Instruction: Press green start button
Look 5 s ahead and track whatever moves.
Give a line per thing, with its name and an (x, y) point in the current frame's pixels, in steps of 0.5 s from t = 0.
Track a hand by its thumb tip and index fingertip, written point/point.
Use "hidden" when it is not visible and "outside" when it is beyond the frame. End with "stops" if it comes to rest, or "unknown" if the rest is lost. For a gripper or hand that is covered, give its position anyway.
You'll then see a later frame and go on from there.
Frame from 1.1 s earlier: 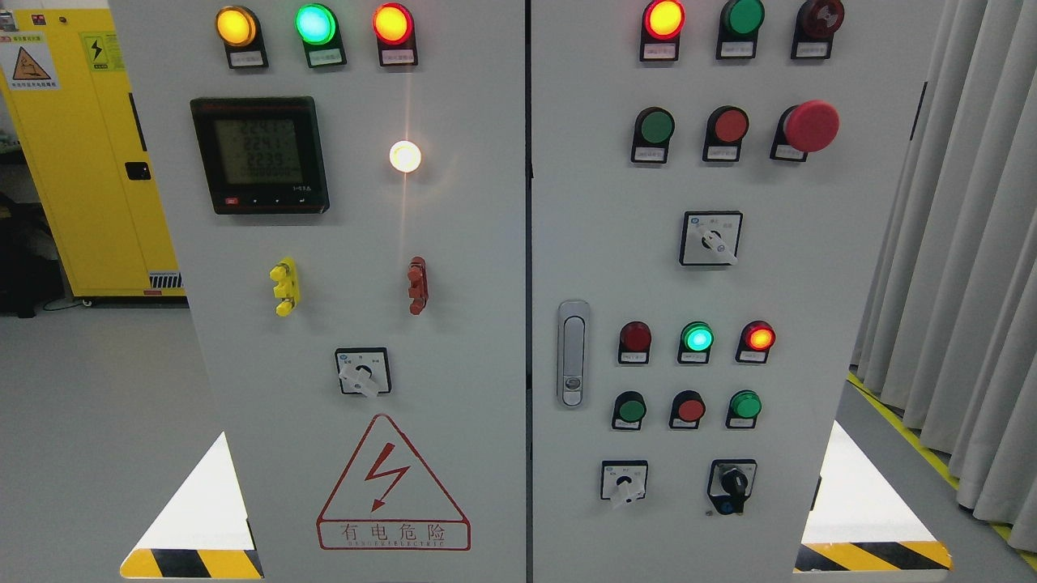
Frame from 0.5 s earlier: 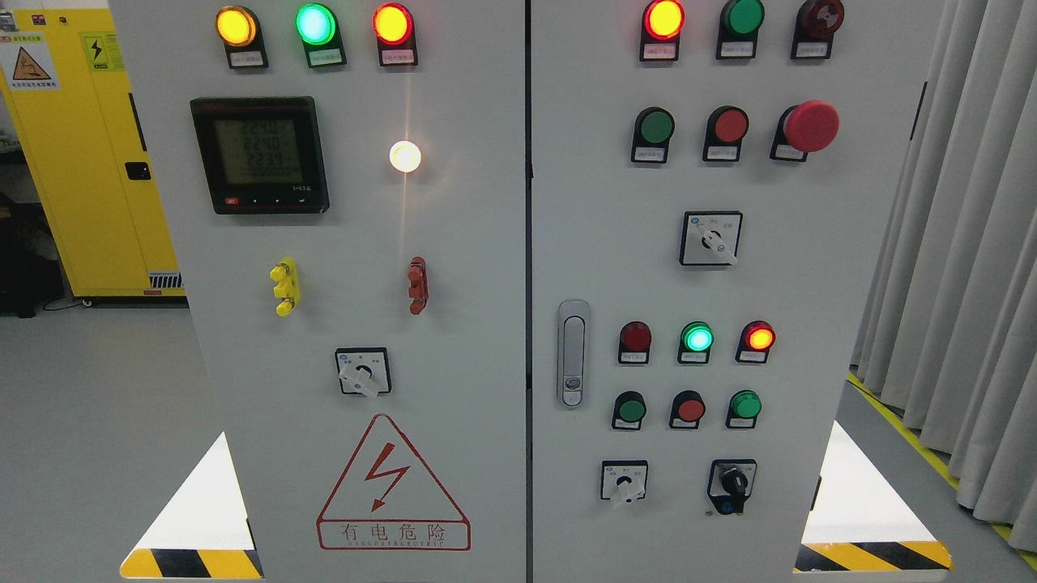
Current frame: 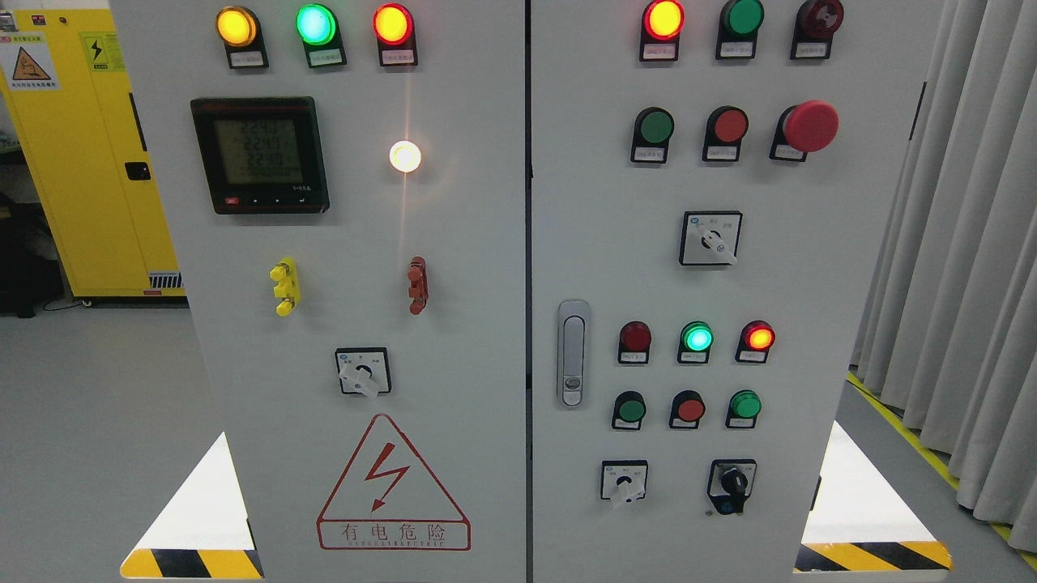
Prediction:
gray robot hand: outside outside outside outside outside outside outside (692, 580)/(677, 509) (683, 562)/(668, 458) (666, 526)/(649, 431) (659, 512)/(641, 423)

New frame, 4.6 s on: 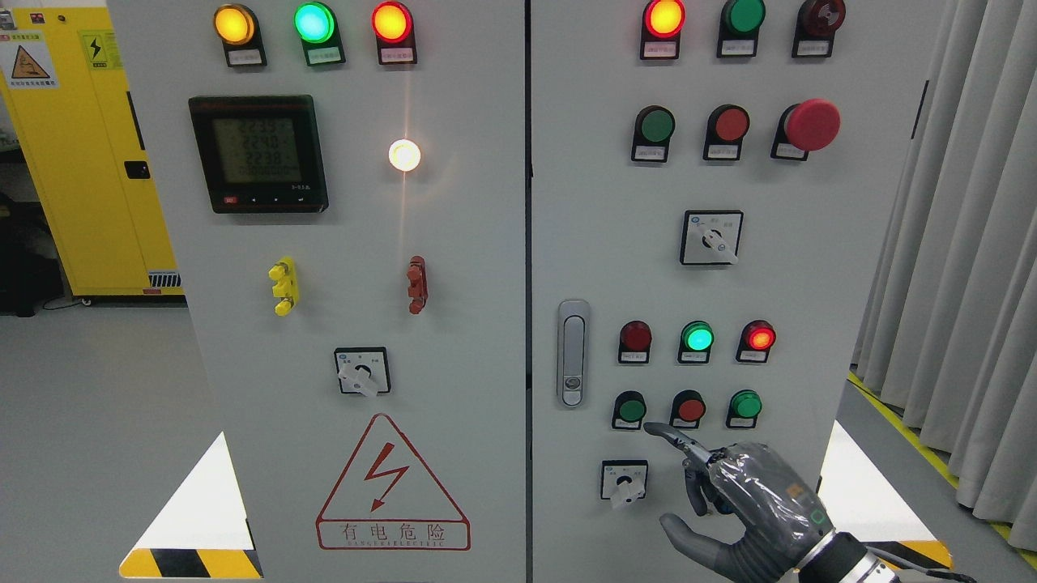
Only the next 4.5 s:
gray robot hand: (663, 518)/(645, 426) (658, 511)/(640, 422) (653, 503)/(635, 418) (649, 498)/(631, 416) (649, 495)/(630, 416) (651, 491)/(633, 414) (665, 523)/(647, 444) (684, 581)/(664, 499) (762, 581)/(749, 559) (726, 580)/(750, 562)

